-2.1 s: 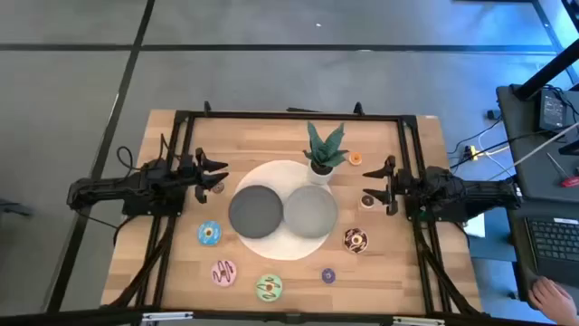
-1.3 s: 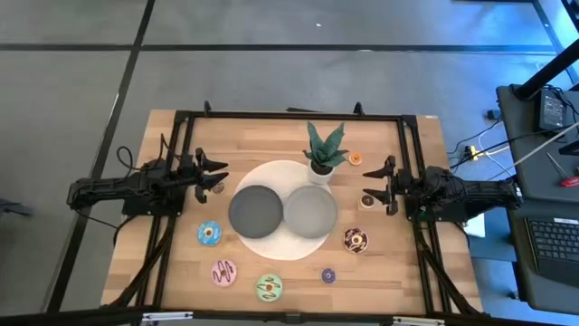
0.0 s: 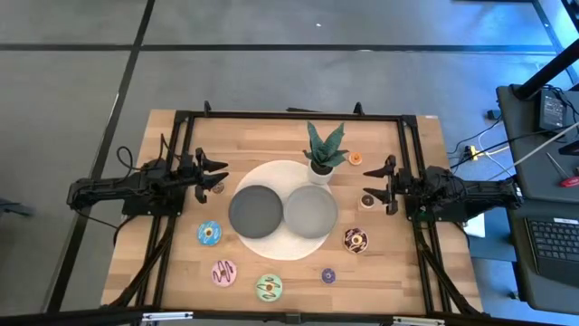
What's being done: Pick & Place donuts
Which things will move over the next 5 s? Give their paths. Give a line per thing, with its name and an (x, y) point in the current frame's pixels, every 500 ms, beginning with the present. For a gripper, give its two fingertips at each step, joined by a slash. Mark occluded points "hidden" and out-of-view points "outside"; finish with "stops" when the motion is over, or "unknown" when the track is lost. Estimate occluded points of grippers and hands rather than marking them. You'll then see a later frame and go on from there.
robot's left gripper: (228, 166)/(229, 174) (228, 166)/(229, 174) (228, 165)/(228, 173) (225, 159)/(224, 165) (221, 168)/(225, 171) (218, 177)/(221, 179) (216, 177)/(221, 179) (211, 181)/(220, 185) (210, 183)/(217, 186) (212, 186)/(218, 188) (215, 187)/(218, 188)
robot's right gripper: (364, 186)/(364, 173) (368, 177)/(367, 167) (370, 162)/(371, 155) (370, 158)/(372, 154) stops

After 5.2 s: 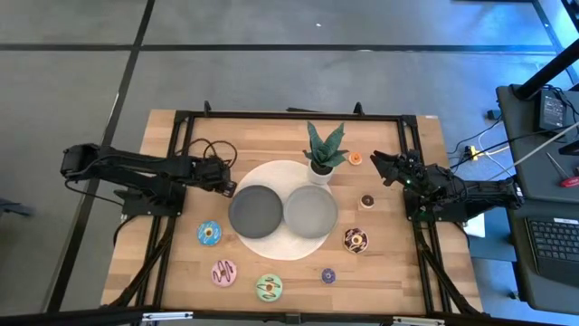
robot's left gripper: (224, 183)/(227, 184) (248, 192)/(249, 193) (254, 197)/(255, 199) (253, 193)/(255, 196) (249, 194)/(254, 200) (247, 192)/(252, 198) (250, 189)/(255, 195) (237, 189)/(242, 196) (208, 209)/(216, 214) (199, 223)/(207, 228) (201, 229)/(209, 233)

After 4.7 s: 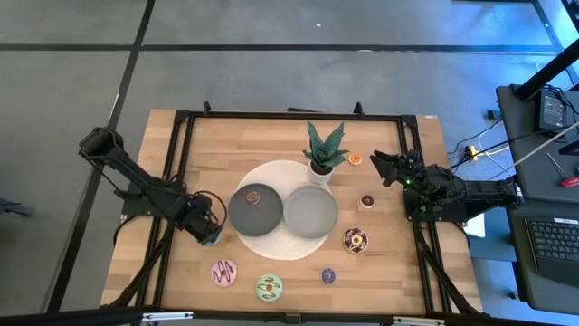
blue frosted donut: (209, 233) (209, 233) (209, 233) (235, 197) (262, 161) (274, 144) (278, 138) (280, 134) (286, 130) (295, 130) (306, 160)
robot's left gripper: (198, 226)/(206, 230) (202, 229)/(209, 233) (204, 230)/(207, 231) (238, 208)/(239, 209) (264, 152)/(266, 154) (274, 133)/(275, 134) (274, 128)/(275, 129) (276, 130)/(277, 131) (275, 132)/(278, 134) (255, 136)/(265, 147) (249, 143)/(258, 154)
robot's right gripper: (371, 156)/(374, 152) (371, 156)/(374, 152) (371, 156)/(375, 151) (369, 161)/(371, 155) (371, 153)/(372, 142) (304, 159)/(309, 142) (284, 151)/(292, 135) (286, 146)/(290, 139) (287, 145)/(288, 143) (305, 140)/(306, 139) (320, 200)/(320, 199)

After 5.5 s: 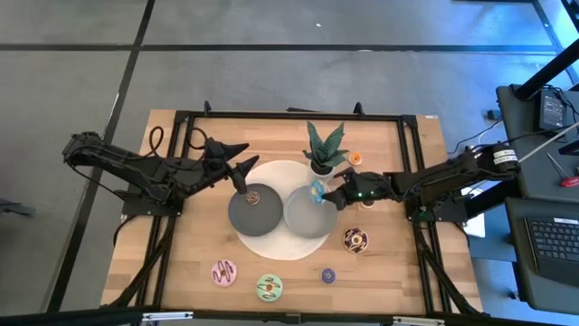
robot's left gripper: (250, 145)/(259, 156) (249, 145)/(259, 155) (249, 145)/(259, 155) (249, 145)/(259, 155) (249, 145)/(259, 155) (249, 145)/(259, 155) (259, 166)/(264, 179) (266, 214)/(268, 225) (229, 260)/(236, 267) (217, 273)/(223, 280) (221, 262)/(224, 267)
robot's right gripper: (322, 197)/(323, 196) (318, 197)/(318, 197) (314, 202)/(315, 202) (313, 205)/(316, 204) (311, 208)/(316, 206) (299, 210)/(303, 204) (339, 203)/(345, 195) (362, 209)/(368, 200) (356, 204)/(362, 195) (352, 202)/(357, 192) (352, 200)/(357, 191)

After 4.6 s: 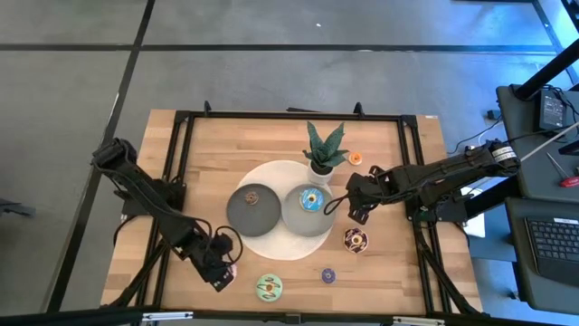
pink frosted donut: (223, 273) hidden hidden hidden hidden hidden hidden (276, 209) (289, 177) (296, 169) (297, 168)
robot's left gripper: (218, 272)/(223, 279) (219, 262)/(222, 266) (220, 261)/(226, 265) (218, 266)/(230, 275) (212, 267)/(223, 272) (216, 269)/(224, 272) (232, 265)/(235, 266) (272, 207)/(275, 209) (284, 169)/(287, 170) (292, 164)/(295, 165) (292, 163)/(295, 165)
robot's right gripper: (352, 202)/(357, 192) (352, 200)/(357, 191) (352, 200)/(357, 191) (352, 200)/(357, 191) (351, 200)/(356, 191) (351, 200)/(356, 191) (348, 200)/(353, 190) (319, 195)/(323, 185) (308, 184)/(312, 172) (303, 183)/(308, 172) (303, 178)/(307, 171)

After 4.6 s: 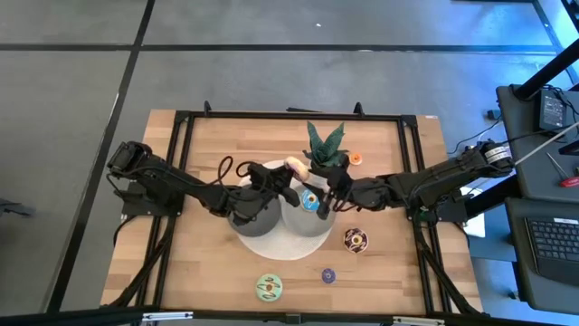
pink frosted donut: (297, 168) (297, 168) (297, 169) (303, 178) (310, 206) (305, 223) stops
robot's left gripper: (292, 164)/(295, 165) (292, 163)/(295, 165) (293, 164)/(296, 166) (280, 166)/(291, 175) (271, 169)/(283, 181) (272, 172)/(283, 183) (272, 172)/(283, 183) (272, 170)/(284, 182) (275, 168)/(286, 179) (275, 167)/(286, 179) (278, 163)/(289, 174)
robot's right gripper: (303, 182)/(308, 171) (304, 178)/(306, 172) (304, 177)/(304, 177) (308, 174)/(308, 174) (320, 221)/(320, 220) (314, 227)/(314, 226) (311, 229)/(311, 229) (311, 228)/(313, 224) (314, 224)/(318, 217) (354, 227)/(358, 219) (360, 238)/(365, 229)

